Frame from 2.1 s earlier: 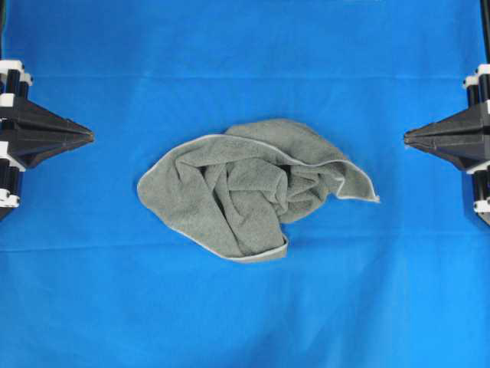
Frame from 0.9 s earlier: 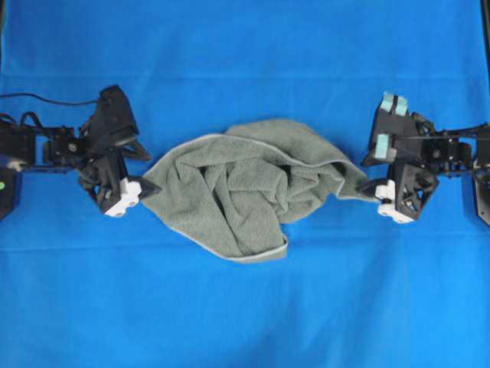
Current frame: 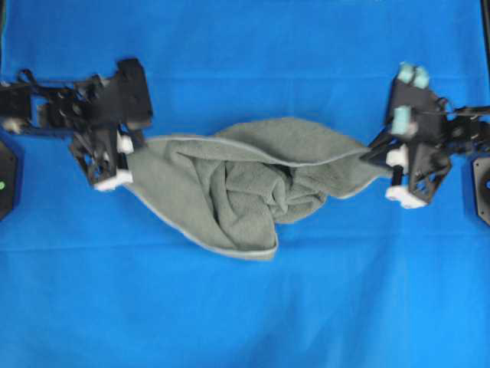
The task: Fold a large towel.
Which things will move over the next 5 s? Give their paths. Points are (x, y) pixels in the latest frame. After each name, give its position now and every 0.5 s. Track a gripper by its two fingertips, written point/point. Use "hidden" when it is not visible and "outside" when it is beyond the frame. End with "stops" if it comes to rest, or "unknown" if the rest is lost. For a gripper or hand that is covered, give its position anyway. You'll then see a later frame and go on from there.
grey towel: (249, 182) (254, 127) (260, 72) (270, 105) (273, 165) (265, 162) (266, 126) (265, 149) (265, 160) stops
robot's left gripper: (151, 147)/(152, 152) (132, 40)/(133, 48) outside (32, 66)/(29, 78) outside outside outside (145, 121)/(147, 127) (140, 185)/(142, 190) (138, 192)/(141, 231) (150, 166)/(150, 206)
robot's right gripper: (359, 167)/(362, 153) (416, 68)/(422, 50) outside outside outside (459, 28)/(473, 11) (445, 18)/(460, 3) (402, 137)/(411, 126) (380, 221)/(385, 208) (374, 259)/(388, 218) (375, 243)/(385, 201)

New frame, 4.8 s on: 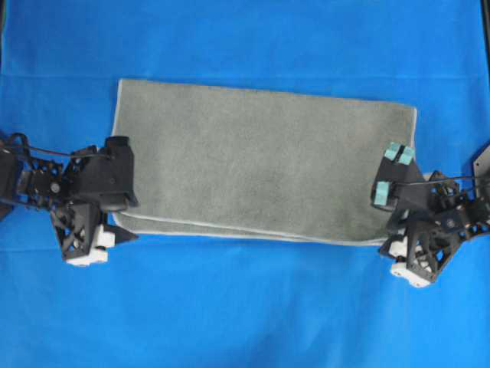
grey towel: (265, 162) (264, 162) (263, 163) (261, 166) (260, 167) (261, 144) (281, 120) (333, 132) (386, 145) (357, 166) (291, 179)
robot's left gripper: (142, 203)/(141, 242) (154, 99)/(160, 138) (158, 58)/(170, 92) (154, 85)/(159, 98) (147, 113)/(149, 120) (131, 113)/(132, 120) (159, 185)/(158, 194) (223, 246)/(221, 256) (359, 316)/(358, 327) (326, 314)/(328, 322) (232, 285)/(234, 291)
robot's right gripper: (377, 262)/(390, 223) (376, 154)/(400, 116) (376, 118)/(402, 88) (375, 131)/(393, 109) (376, 125)/(385, 113) (385, 109)/(393, 93) (377, 8)/outside outside outside (341, 22)/(353, 8) (253, 28)/(260, 14)

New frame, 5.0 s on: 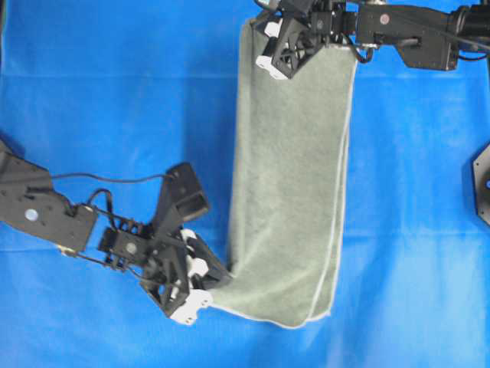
grey towel: (291, 179) (283, 179) (264, 175) (264, 175) (264, 175) (264, 175) (264, 175) (264, 166) (264, 154) (262, 177) (259, 204)
robot's left gripper: (232, 285)/(234, 291) (220, 254)/(231, 289) (191, 226)/(194, 274) (186, 93)/(190, 147) (199, 41)/(213, 89) (220, 4)/(242, 39) (228, 14)/(248, 41) (238, 21)/(243, 26) outside (205, 97)/(207, 105) (182, 230)/(181, 238)
robot's right gripper: (253, 28)/(260, 14) (245, 40)/outside (253, 38)/outside (344, 78)/(361, 28) (369, 70)/(391, 27) (351, 50)/(377, 20) (324, 60)/(347, 34) (332, 46)/(341, 35) (343, 8)/outside (343, 110)/(350, 94) (327, 237)/(330, 221)

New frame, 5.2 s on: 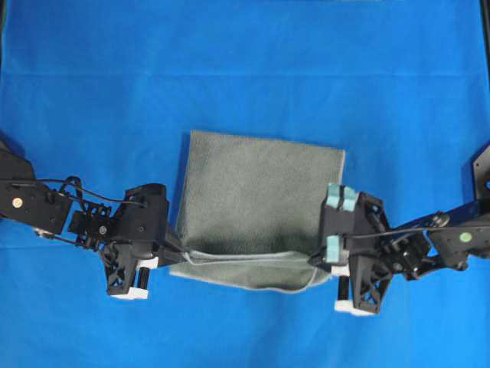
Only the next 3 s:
robot's left gripper: (175, 253)/(174, 261) (172, 249)/(168, 274) (169, 243)/(162, 279) (141, 226)/(126, 268) (77, 170)/(64, 213) (69, 154)/(60, 195) (69, 154)/(60, 195)
robot's right gripper: (318, 268)/(319, 251) (313, 290)/(316, 262) (301, 320)/(304, 268) (334, 252)/(337, 190) (415, 193)/(418, 135) (422, 182)/(427, 130) (422, 180)/(428, 128)

